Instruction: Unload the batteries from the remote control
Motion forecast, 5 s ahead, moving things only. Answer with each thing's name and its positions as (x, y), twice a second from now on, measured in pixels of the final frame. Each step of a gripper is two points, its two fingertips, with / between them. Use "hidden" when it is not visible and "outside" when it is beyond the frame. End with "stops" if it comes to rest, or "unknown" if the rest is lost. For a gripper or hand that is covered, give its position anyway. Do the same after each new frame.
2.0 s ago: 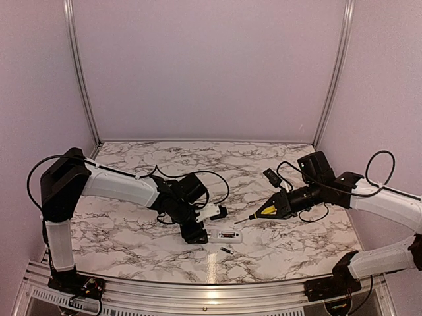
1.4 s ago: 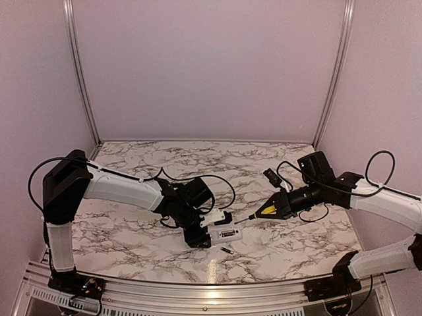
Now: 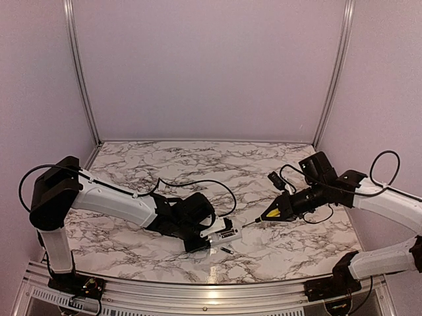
white remote control: (220, 238) (213, 230) (211, 228) (210, 228) (212, 218) (216, 220) stops
yellow-handled screwdriver: (265, 217) (267, 206) (263, 203) (255, 210) (253, 211) (250, 200) (248, 198) (248, 203) (245, 210) stops
small black battery: (228, 234) (222, 227) (220, 224) (220, 224) (221, 215) (226, 219) (228, 224) stops
robot's left gripper: (204, 234)/(208, 246) (198, 224)/(200, 237) (199, 221)/(201, 234) (196, 224)/(198, 237) (198, 212)/(201, 226) (201, 212)/(202, 226) (204, 219)/(203, 233) (203, 217)/(202, 231) (203, 214)/(202, 229) stops
robot's right gripper: (262, 217)/(264, 218) (265, 205)/(267, 205) (258, 205)/(260, 204) (250, 215)/(252, 213) (248, 215)/(250, 213) (246, 204)/(248, 202) (244, 200)/(246, 198) (244, 205)/(245, 203) (241, 214)/(243, 211) (241, 210)/(242, 208) (241, 210)/(243, 208)

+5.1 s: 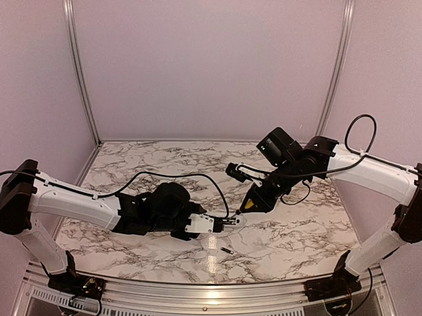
white remote control: (219, 221) (220, 221) (220, 221) (220, 221) (220, 221) (219, 221) (219, 219) (218, 214) (213, 207) (206, 198) (191, 193)
yellow-handled screwdriver: (245, 207) (245, 207) (243, 210) (242, 211) (241, 211) (241, 211) (240, 210) (240, 205) (241, 195) (244, 183) (251, 164)
small black battery: (227, 250) (227, 250) (227, 250) (227, 250) (227, 250) (212, 264) (201, 268) stops
small black battery: (229, 222) (229, 222) (229, 224) (229, 224) (229, 224) (241, 241) (254, 237) (257, 237) stops
robot's left gripper: (205, 212)/(203, 227) (206, 211)/(204, 226) (206, 213)/(203, 228) (206, 213)/(203, 227) (206, 213)/(203, 227) (208, 210)/(204, 224) (207, 210)/(203, 224) (205, 205)/(204, 220) (197, 201)/(199, 216) (192, 197)/(198, 211) (175, 199)/(186, 208)
robot's right gripper: (242, 210)/(243, 208) (242, 209)/(243, 206) (240, 213)/(242, 211) (239, 214)/(241, 211) (239, 215)/(240, 212) (238, 215)/(239, 213) (237, 215)/(238, 213) (236, 210)/(237, 208) (238, 199)/(240, 196) (237, 187)/(239, 184) (249, 165)/(251, 163)

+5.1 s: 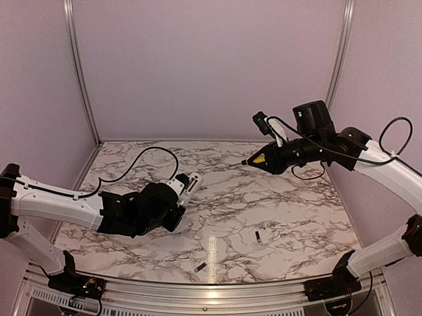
white remote control: (187, 193) (186, 199) (192, 209) (193, 215) stops
yellow-handled screwdriver: (253, 161) (259, 156) (265, 161) (272, 163) (272, 161) (273, 150) (277, 122) (271, 101) (261, 103) (255, 108) (233, 128)
robot's left gripper: (172, 200)/(184, 208) (176, 209)/(189, 212) (186, 218)/(200, 221) (186, 226)/(199, 228) (180, 226)/(206, 228) (185, 202)/(213, 203) (196, 155)/(215, 149) (215, 124)/(224, 115) (233, 101)/(236, 90) (238, 90)/(238, 90) (213, 108)/(213, 108)
robot's right gripper: (249, 162)/(251, 161) (254, 156)/(257, 156) (263, 161)/(266, 161) (267, 162)/(270, 162) (267, 162)/(270, 162) (270, 147)/(272, 148) (275, 115)/(277, 117) (268, 97)/(269, 99) (257, 99)/(257, 101) (253, 103)/(253, 105) (244, 111)/(252, 122)

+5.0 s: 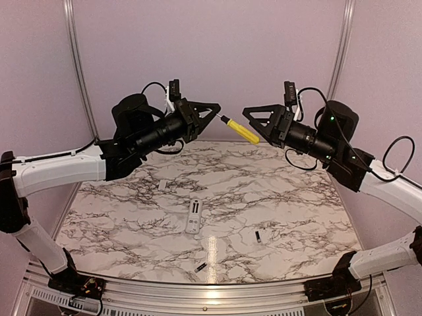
yellow-handled screwdriver: (235, 126) (188, 166) (154, 203) (150, 217) (154, 220) stops
robot's left gripper: (218, 107)/(218, 106) (172, 137)/(173, 137) (154, 183)/(155, 183) (154, 199)/(154, 199) (159, 204)/(159, 204) (154, 206)/(163, 207) (146, 201)/(170, 204) (135, 163)/(161, 165) (100, 142)/(128, 144) (72, 147)/(100, 146) (57, 149)/(84, 142)
robot's right gripper: (245, 110)/(251, 121) (247, 133)/(264, 140) (243, 146)/(263, 151) (244, 147)/(266, 152) (246, 146)/(268, 150) (247, 146)/(270, 150) (249, 144)/(272, 147) (257, 126)/(283, 130) (266, 121)/(292, 125) (296, 135)/(316, 146) (297, 137)/(315, 149)

